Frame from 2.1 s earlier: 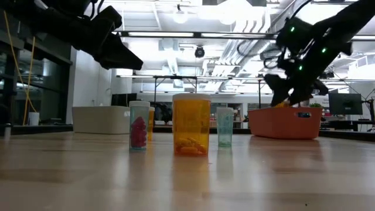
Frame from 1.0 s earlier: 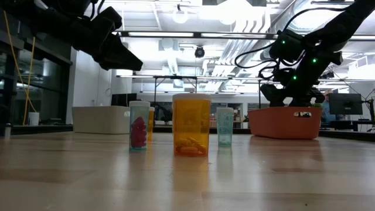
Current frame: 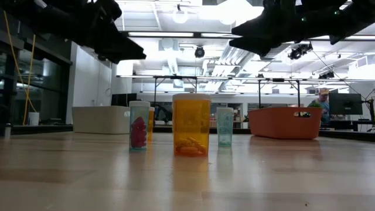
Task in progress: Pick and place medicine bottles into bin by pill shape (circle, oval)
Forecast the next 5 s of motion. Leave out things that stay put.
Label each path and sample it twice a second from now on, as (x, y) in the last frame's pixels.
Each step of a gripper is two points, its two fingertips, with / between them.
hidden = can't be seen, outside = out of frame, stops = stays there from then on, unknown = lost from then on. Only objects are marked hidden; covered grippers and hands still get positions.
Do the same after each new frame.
robot's left gripper: (146, 56)/(143, 51) (141, 39)/(136, 33) (130, 30)/(126, 22) (130, 30)/(126, 22) (139, 39)/(134, 30) (140, 43)/(134, 31) (140, 43)/(134, 31) (140, 43)/(135, 31) (140, 43)/(135, 31) stops
robot's right gripper: (231, 33)/(229, 44) (231, 34)/(229, 45) (231, 33)/(229, 44) (231, 33)/(229, 44) (231, 34)/(229, 45) (231, 34)/(229, 44) (230, 34)/(229, 45) (234, 36)/(230, 50) (238, 63)/(232, 76) (239, 108)/(235, 115) (229, 135)/(229, 138)

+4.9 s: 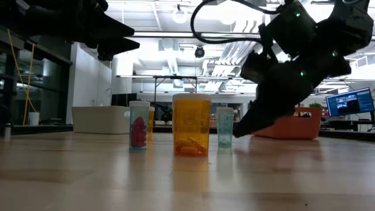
teal bottle with pale pills: (225, 127) (225, 127) (225, 127) (224, 124) (206, 111) (183, 94) (170, 77) (163, 64) (162, 62) (161, 60) (160, 59)
medium amber pill bottle: (187, 125) (187, 125) (187, 125) (187, 125) (183, 125) (179, 125) stops
robot's left gripper: (139, 45)/(134, 34) (139, 45)/(134, 34) (139, 45)/(134, 34) (139, 45)/(134, 34) (139, 45)/(134, 34) (138, 48)/(133, 38) (139, 47)/(134, 39) (154, 51)/(152, 44) (168, 57)/(168, 50) (168, 55)/(168, 50) (169, 51)/(169, 45)
robot's right gripper: (235, 133)/(233, 137) (220, 137)/(223, 140) (220, 137)/(222, 139) (220, 137)/(222, 139) (207, 127)/(208, 128) (182, 102)/(183, 101) (164, 78)/(166, 81) (159, 70)/(160, 73) (157, 67)/(158, 71) (157, 66)/(158, 69) (156, 64)/(157, 67)

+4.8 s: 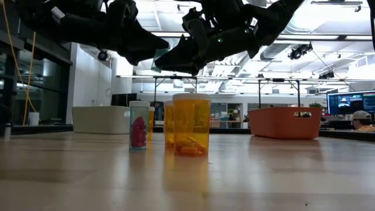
teal bottle with pale pills: (160, 59) (161, 59) (161, 59) (143, 66) (126, 73) (109, 81) (108, 91) (108, 102) (107, 106) hidden hidden
robot's left gripper: (169, 53)/(168, 46) (169, 49)/(169, 44) (169, 49)/(169, 46) (152, 49)/(152, 46) (135, 53)/(137, 51) (109, 77)/(115, 77) (108, 93)/(114, 93) (107, 99)/(113, 99) (106, 101)/(112, 101) (104, 104)/(110, 104) (104, 104)/(110, 104)
robot's right gripper: (156, 64)/(157, 67) (156, 64)/(157, 67) (156, 65)/(157, 68) (159, 74)/(164, 78) (160, 75)/(164, 78) (160, 75)/(164, 78) (160, 74)/(164, 78) (160, 74)/(164, 78) (159, 74)/(164, 78) (160, 74)/(164, 78) (162, 79)/(166, 82)

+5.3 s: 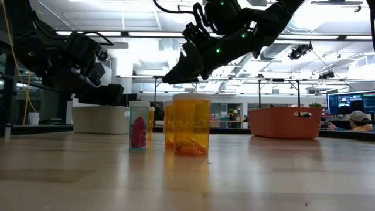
robot's left gripper: (104, 104)/(110, 104) (107, 104)/(113, 105) (106, 104)/(115, 105) (108, 98)/(119, 100) (120, 54)/(129, 52) (146, 16)/(144, 5) (147, 35)/(145, 30) stops
robot's right gripper: (164, 81)/(169, 82) (171, 89)/(177, 89) (171, 90)/(177, 90) (169, 86)/(175, 86) (174, 53)/(179, 56) (213, 31)/(215, 39) (214, 29)/(216, 37) (215, 32)/(216, 40) (209, 39)/(209, 49) (195, 38)/(191, 50) (178, 59)/(178, 66)

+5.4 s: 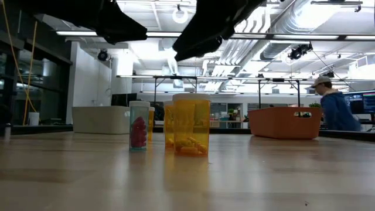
medium amber pill bottle: (179, 125) (179, 125) (179, 125) (179, 125) (179, 125) (179, 125) (195, 111) (244, 97) (268, 91) (269, 100) (268, 110)
robot's right gripper: (176, 50)/(178, 59) (183, 53)/(185, 64) (175, 96)/(179, 101) (171, 93)/(177, 100) (168, 107)/(176, 113) (172, 111)/(177, 114) (187, 97)/(190, 96) (240, 82)/(243, 81) (263, 82)/(271, 82) (260, 101)/(268, 102) (260, 108)/(269, 108)

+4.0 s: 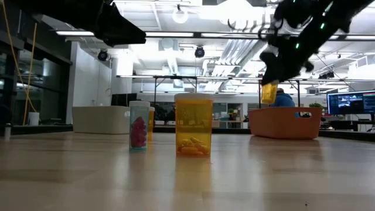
medium amber pill bottle: (270, 90) (269, 100) (268, 111) hidden hidden hidden hidden hidden hidden hidden hidden
robot's left gripper: (145, 41)/(145, 37) (145, 41)/(145, 37) (145, 41)/(145, 37) (145, 41)/(145, 37) (145, 41)/(145, 37) (145, 41)/(145, 37) (145, 42)/(145, 38) (145, 42)/(145, 37) (146, 29)/(138, 17) (161, 39)/(148, 25) (165, 33)/(145, 16)
robot's right gripper: (263, 85)/(271, 84) (260, 102)/(268, 103) (260, 108)/(269, 108) (260, 109)/(269, 108) (259, 109)/(270, 109) (257, 104)/(268, 103) (222, 29)/(222, 39) (220, 24)/(220, 32) (220, 24)/(220, 33) stops

